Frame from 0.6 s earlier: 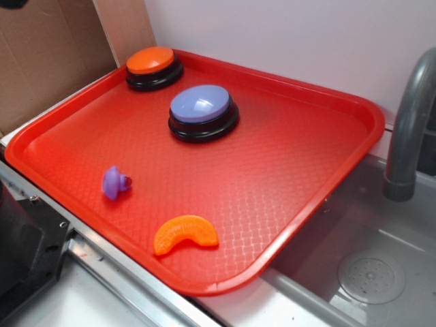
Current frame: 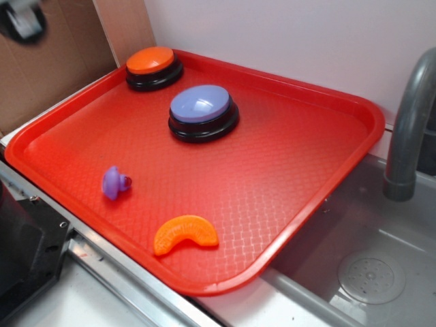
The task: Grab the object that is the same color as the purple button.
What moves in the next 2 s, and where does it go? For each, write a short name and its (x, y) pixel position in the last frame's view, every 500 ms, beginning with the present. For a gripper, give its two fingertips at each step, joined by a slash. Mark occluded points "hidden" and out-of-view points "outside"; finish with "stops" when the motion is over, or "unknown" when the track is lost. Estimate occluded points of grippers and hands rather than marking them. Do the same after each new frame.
small purple rubber duck: (115, 183) (115, 183) (113, 186) (109, 187) (110, 174)
robot's right gripper: (9, 28)/(39, 41) (96, 129)/(120, 150) (114, 184)/(137, 208) (111, 193)/(127, 211) (118, 131)/(138, 141)

